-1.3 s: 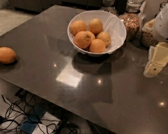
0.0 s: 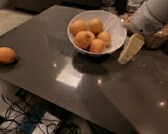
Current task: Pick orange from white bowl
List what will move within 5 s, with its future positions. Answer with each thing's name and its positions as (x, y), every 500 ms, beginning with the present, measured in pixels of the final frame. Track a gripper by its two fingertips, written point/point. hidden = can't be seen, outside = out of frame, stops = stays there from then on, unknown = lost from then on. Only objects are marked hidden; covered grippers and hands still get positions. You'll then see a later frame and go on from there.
robot gripper: (121, 62)/(123, 26) (114, 59)/(118, 25) (108, 57)/(113, 25) (103, 55)/(110, 24) (100, 54)/(108, 24) (96, 54)/(106, 25) (95, 54)/(105, 25) (93, 54)/(103, 26) (92, 54)/(102, 26) (87, 52)/(99, 24) (82, 52)/(97, 24)

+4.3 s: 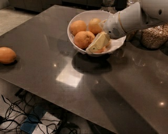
orange: (83, 40) (83, 40) (83, 40) (83, 40) (83, 40) (82, 40) (82, 39) (82, 39) (83, 38) (86, 34) (91, 28)
robot gripper: (88, 52)/(99, 25) (84, 52)/(97, 24) (81, 50)/(94, 25) (80, 47)/(90, 27) (79, 46)/(88, 29) (78, 46)/(86, 30) (78, 46)/(85, 31) (77, 46)/(85, 32) (78, 44)/(86, 30) (81, 40)/(88, 26) (86, 35)/(93, 20)

